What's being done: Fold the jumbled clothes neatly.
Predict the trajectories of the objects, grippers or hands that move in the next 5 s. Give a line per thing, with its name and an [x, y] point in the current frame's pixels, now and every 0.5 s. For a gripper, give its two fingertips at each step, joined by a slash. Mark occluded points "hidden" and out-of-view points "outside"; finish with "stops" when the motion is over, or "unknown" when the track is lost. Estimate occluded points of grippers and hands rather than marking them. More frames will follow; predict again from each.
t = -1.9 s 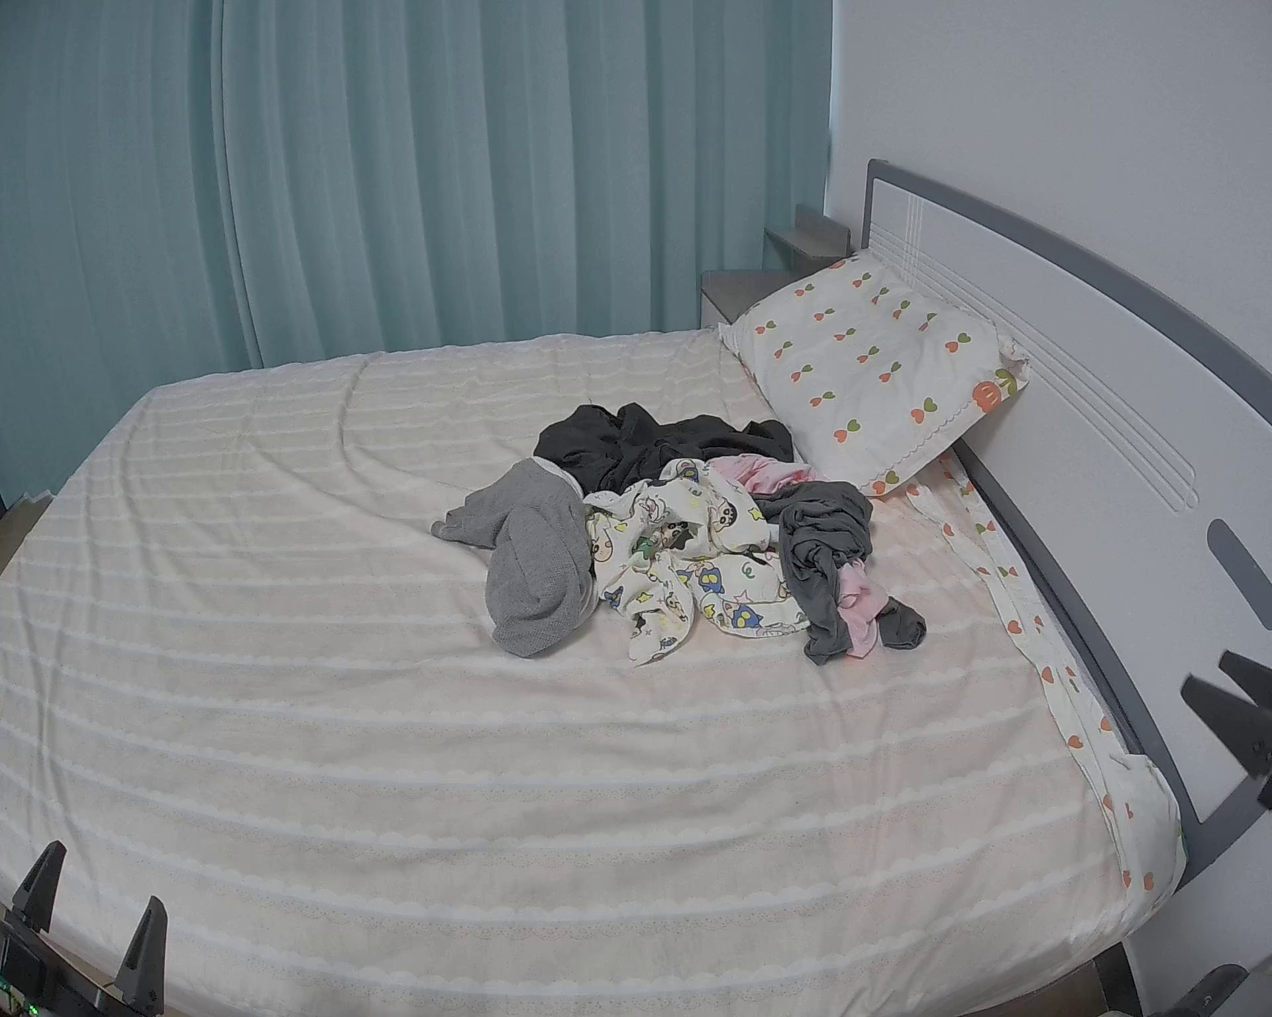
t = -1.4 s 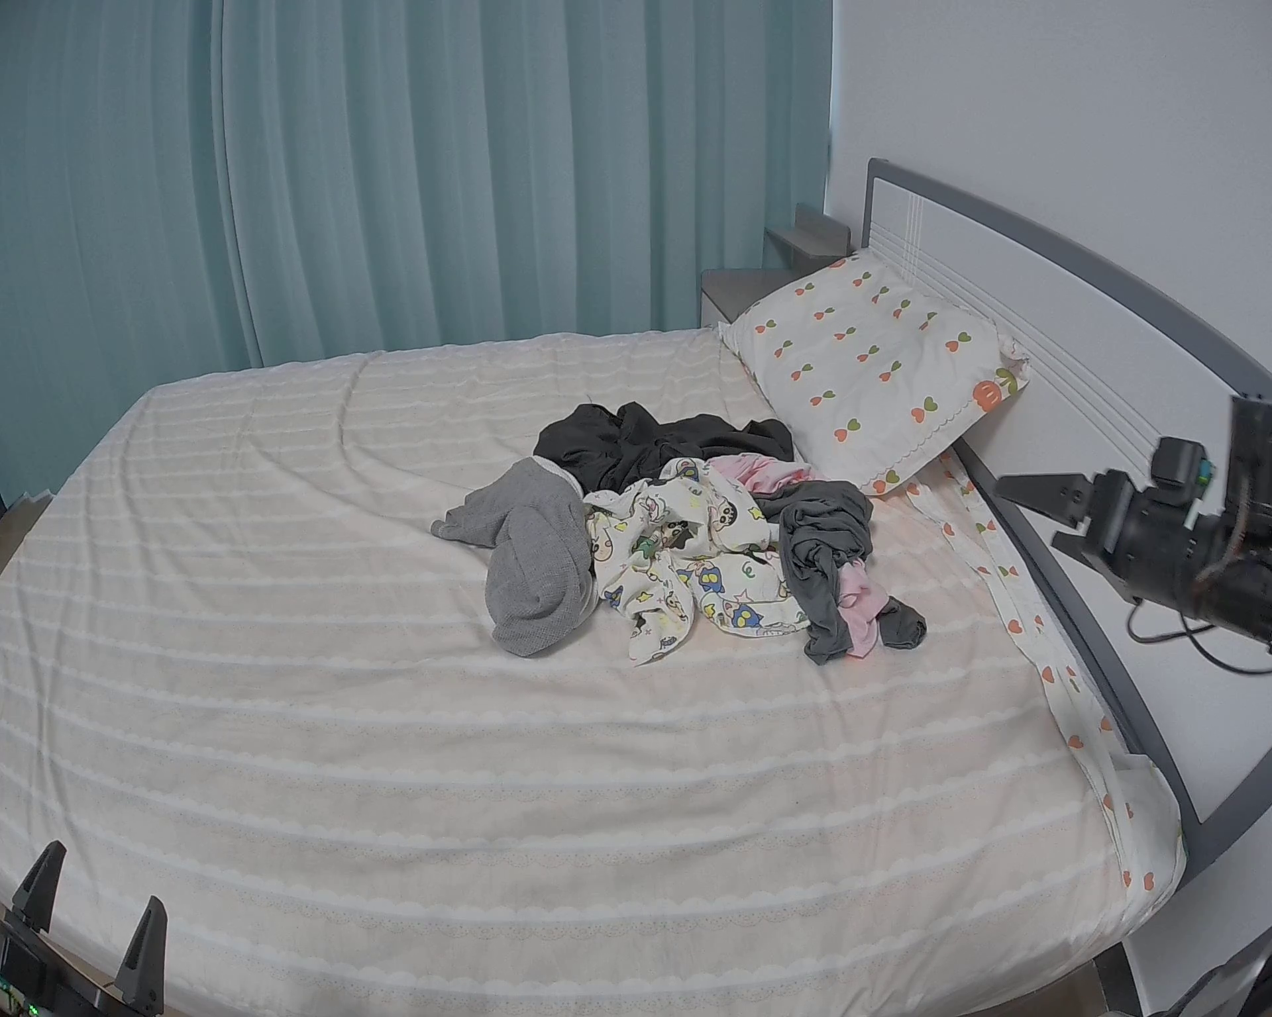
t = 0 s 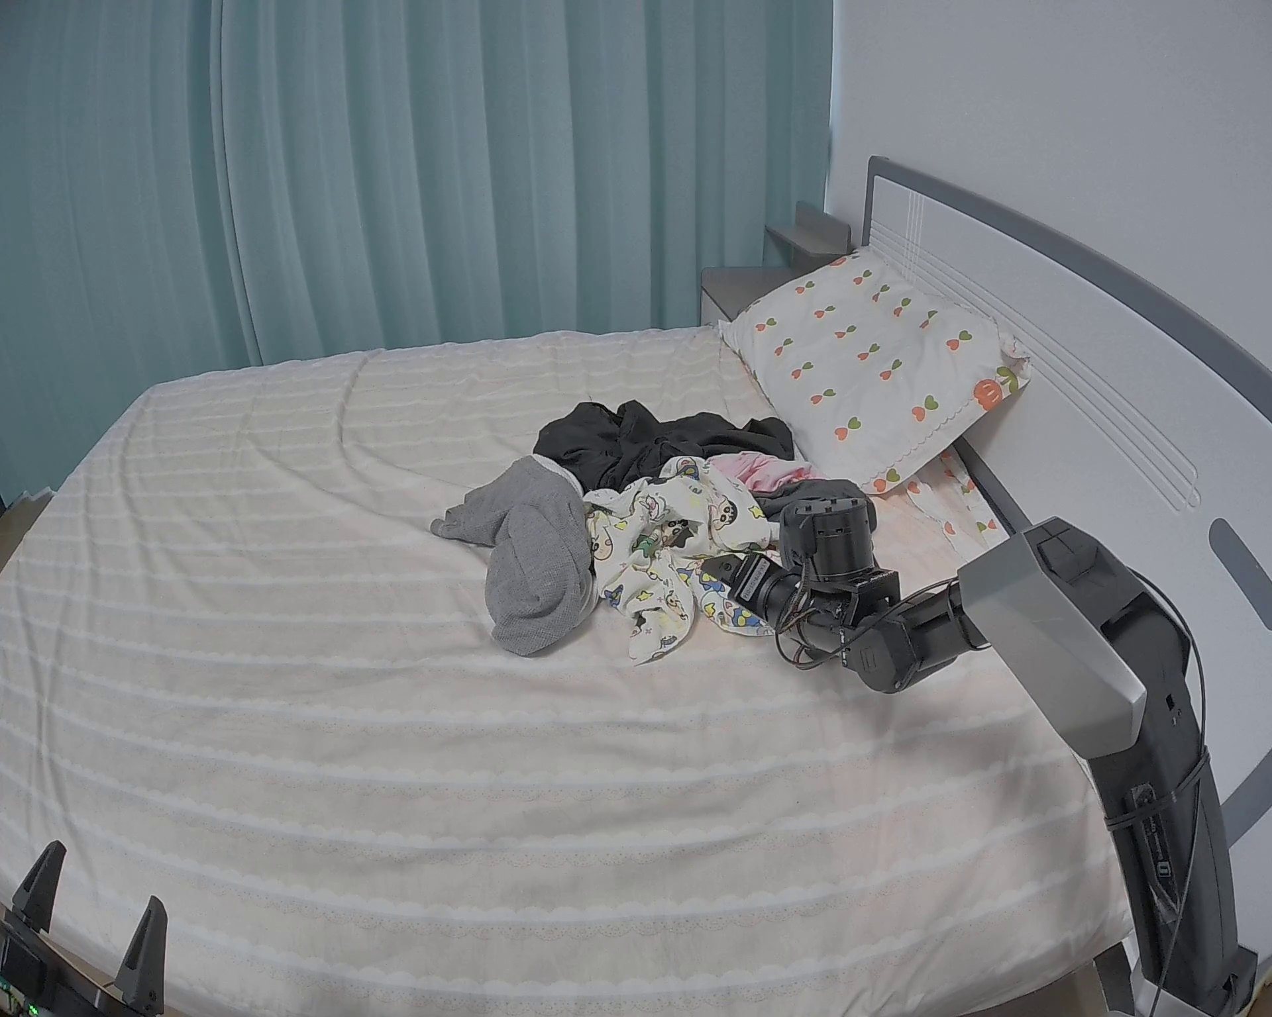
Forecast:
robot's right gripper: [710, 565]/[773, 608] [727, 566]/[790, 608] [750, 582]/[809, 622] [753, 614]/[811, 653] [786, 636]/[793, 641] [786, 594]/[789, 596] [779, 596]/[792, 604] [757, 607]/[816, 647] [763, 614]/[822, 654] [777, 597]/[839, 631] [771, 622]/[825, 650]

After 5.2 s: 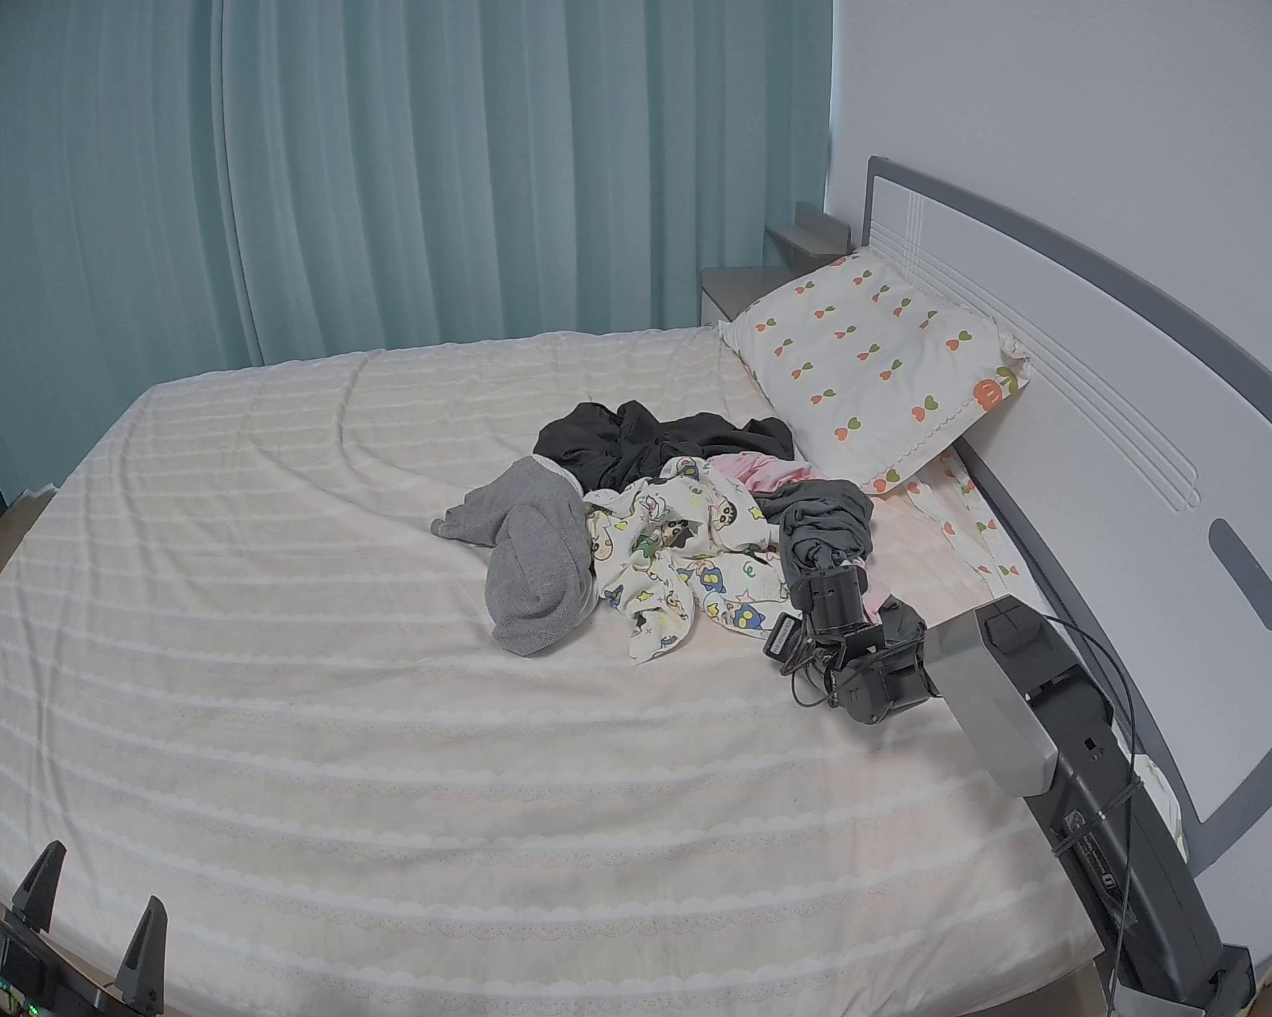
robot's right gripper: [788, 637]/[800, 643] [794, 602]/[799, 604] [788, 548]/[793, 550] [748, 548]/[807, 572] [737, 567]/[804, 593] [741, 597]/[807, 621] [758, 625]/[813, 644] [785, 639]/[790, 640] [787, 601]/[792, 603] [797, 637]/[801, 638] [803, 673]/[806, 674]

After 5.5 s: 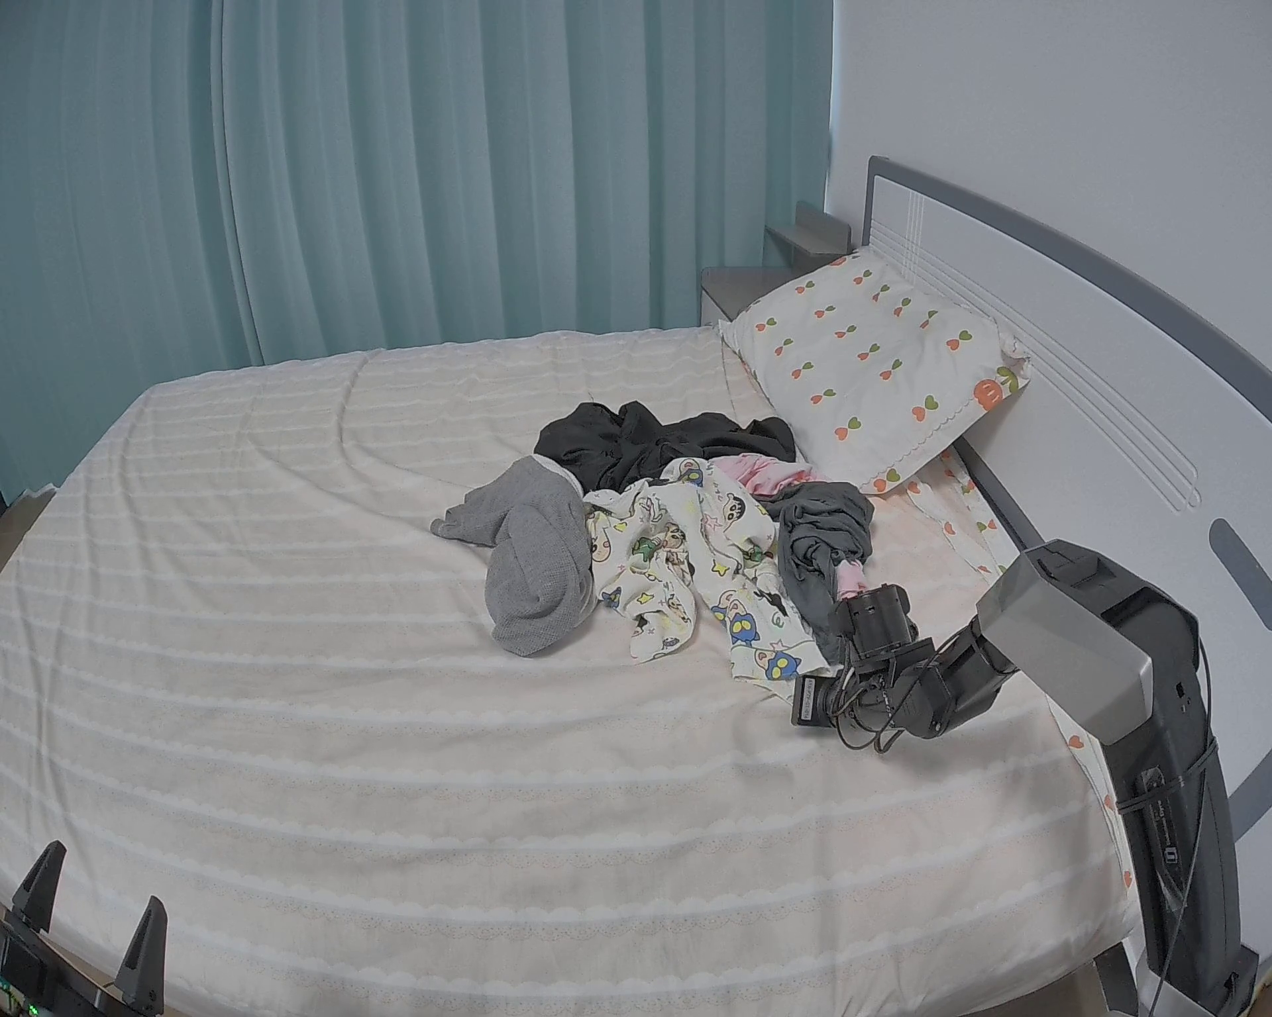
white cartoon-print garment: [700, 570] [704, 588] [704, 594] [704, 594] [704, 594] [703, 594] [704, 597] [719, 611] [729, 649] [717, 680] [709, 665]
robot's left gripper: [64, 847]/[156, 900] [64, 847]/[156, 900] [64, 847]/[156, 900] [64, 847]/[156, 900] [64, 847]/[156, 900] [64, 847]/[156, 900] [64, 847]/[156, 900] [64, 847]/[156, 900] [61, 843]/[157, 901] [67, 762]/[143, 837] [329, 802]/[414, 900]
robot's right gripper: [810, 712]/[812, 712] [808, 754]/[822, 752] [772, 743]/[853, 735] [739, 708]/[818, 708] [725, 693]/[801, 700] [754, 707]/[768, 708] [783, 743]/[788, 743] [804, 732]/[808, 732] [814, 741]/[817, 739] [760, 684]/[764, 681] [698, 497]/[701, 497]

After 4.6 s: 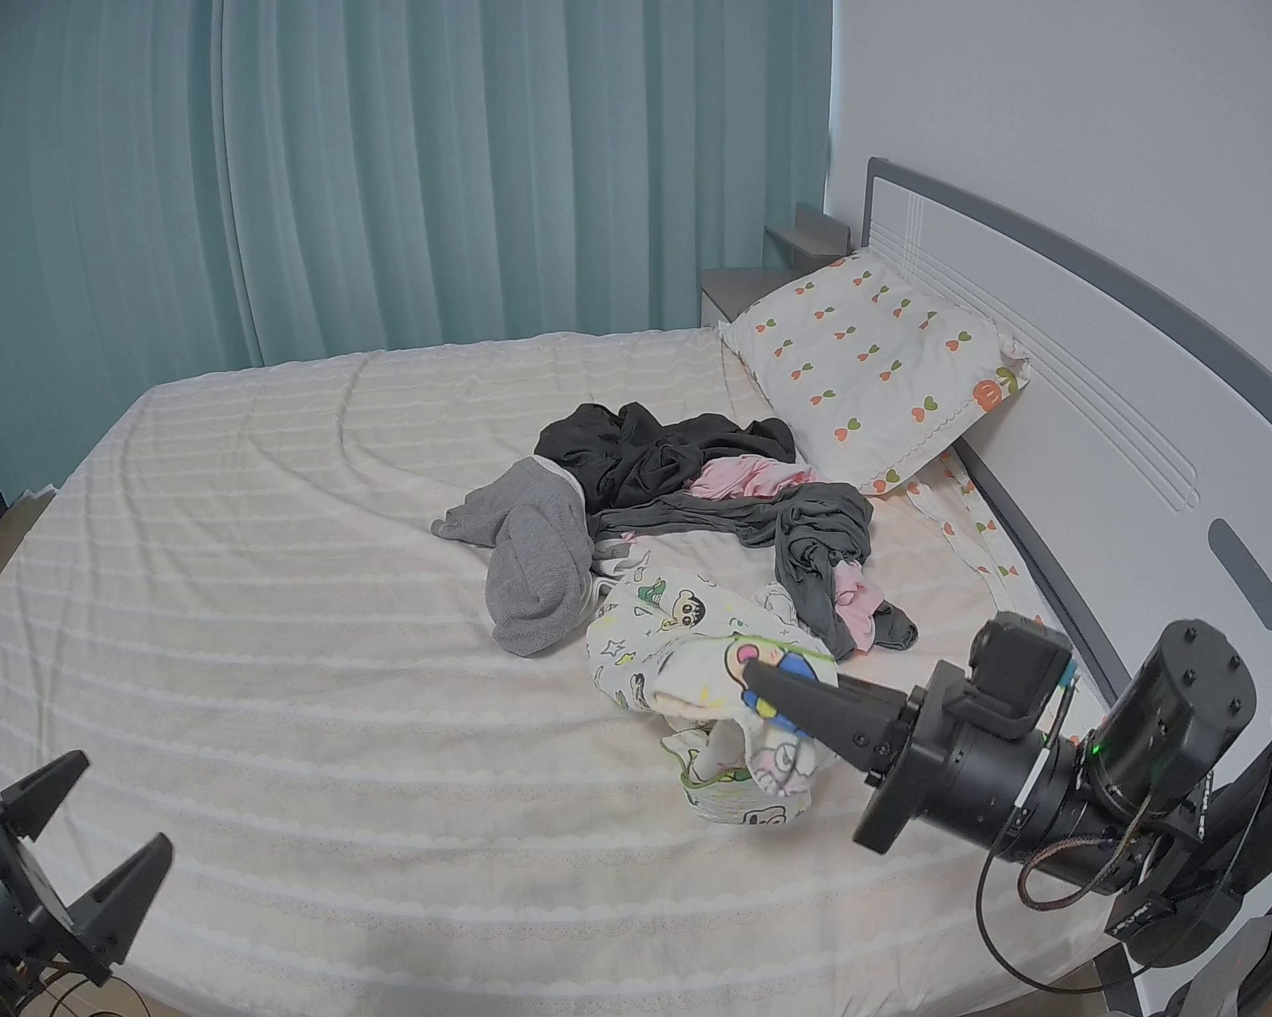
white cartoon-print garment: [713, 685] [708, 659] [689, 654] [679, 665] [682, 667] [688, 665] [719, 726] [714, 752] [643, 678] [604, 630] [639, 702]
robot's left gripper: [108, 762]/[186, 844] [381, 820]/[466, 916] [517, 916]/[594, 997] [553, 883]/[631, 952] [564, 883]/[634, 936] [596, 905]/[599, 907] [528, 830]/[532, 832] [357, 660]/[361, 659] [255, 521]/[258, 519] [202, 460]/[204, 457] [316, 561]/[319, 559]
robot's right gripper: [746, 649]/[750, 646] [691, 461]/[694, 461] [660, 392]/[664, 394] [641, 422]/[644, 424] [637, 424]/[641, 427] [680, 409]/[683, 412] [811, 469]/[813, 471] [897, 647]/[900, 647] [915, 445]/[918, 446] [953, 402]/[956, 404] [962, 481]/[964, 483]

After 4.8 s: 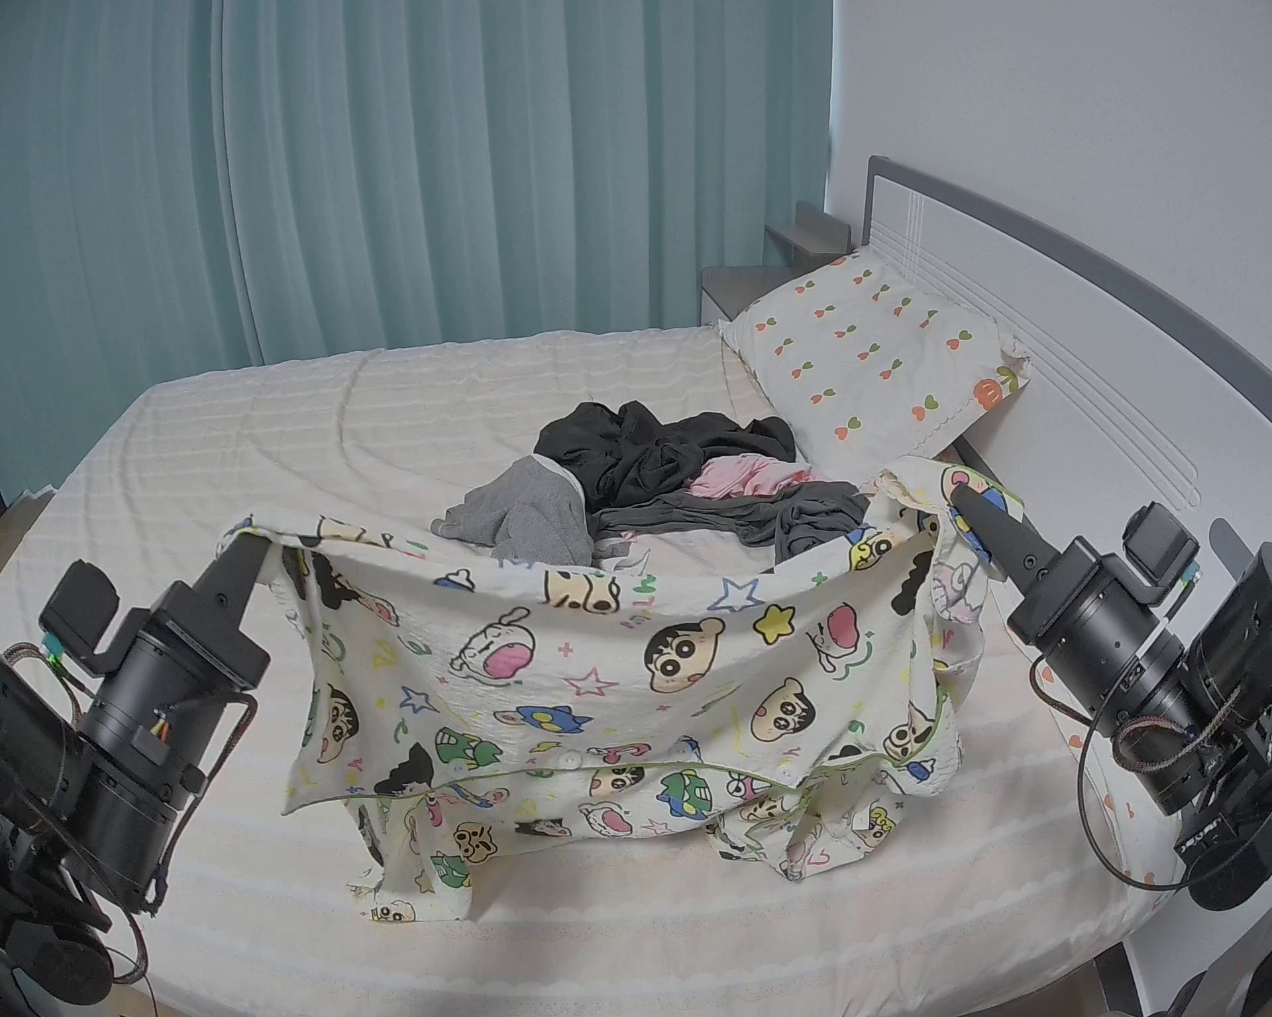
white cartoon-print garment: [628, 687] [656, 724] [673, 741] [686, 747] [702, 750] [727, 749] [727, 750] [727, 746] [727, 750] [728, 787] [738, 816]
robot's left gripper: [279, 532]/[282, 529] [369, 606]/[374, 604] [405, 607]/[409, 605] [400, 603]/[405, 601] [394, 600]/[398, 598] [396, 606]/[400, 604] [408, 627]/[412, 625] [412, 639]/[416, 638] [409, 642]/[414, 641] [459, 718]/[463, 718] [476, 760]/[480, 761]
robot's right gripper: [966, 489]/[968, 491] [924, 532]/[926, 534] [935, 518]/[935, 520] [943, 519]/[944, 521] [944, 518]/[945, 520] [945, 518]/[945, 520] [939, 522]/[940, 524] [939, 523]/[939, 525] [938, 524]/[939, 525] [915, 672]/[915, 670] [959, 702]/[957, 699]

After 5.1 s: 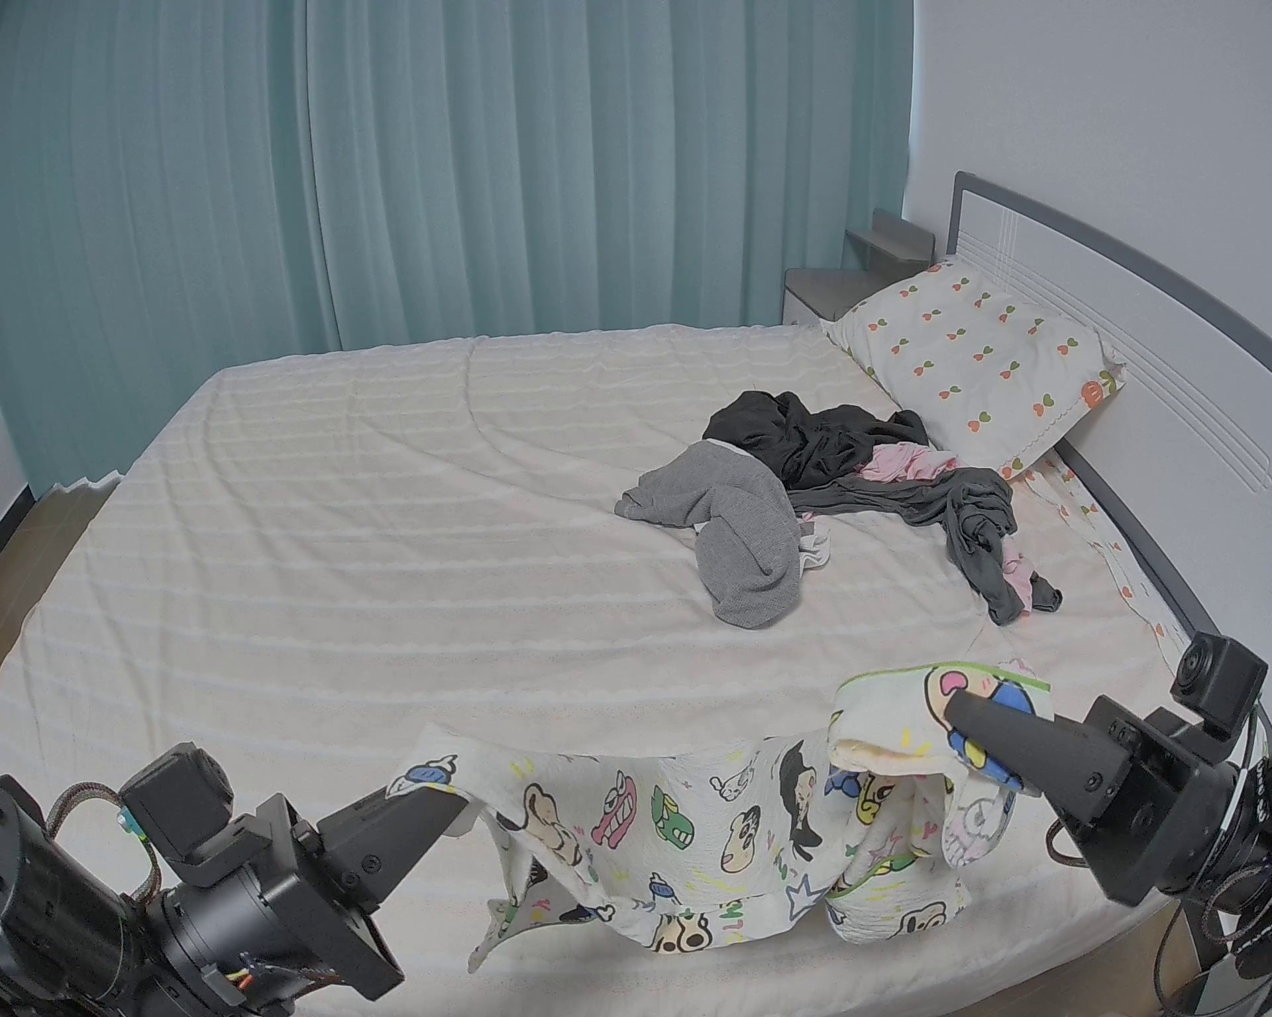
white cartoon-print garment: [739, 820] [745, 799] [744, 788] [742, 776] [741, 762] [740, 742] [742, 763] [748, 789] [749, 796] [755, 782] [742, 779]
robot's left gripper: [476, 761]/[480, 763] [490, 674]/[494, 673] [600, 656]/[606, 655] [580, 665]/[586, 664] [551, 654]/[557, 653] [521, 638]/[526, 637] [518, 645]/[523, 644] [521, 661]/[526, 660] [515, 664]/[521, 664] [501, 659]/[507, 658] [472, 652]/[477, 651]
robot's right gripper: [964, 708]/[962, 704] [913, 625]/[913, 624] [809, 643]/[811, 642] [810, 625]/[812, 624] [821, 611]/[823, 610] [821, 614]/[823, 613] [818, 619]/[820, 618] [817, 620]/[819, 619] [817, 621]/[819, 620] [814, 616]/[816, 615] [802, 607]/[805, 606]

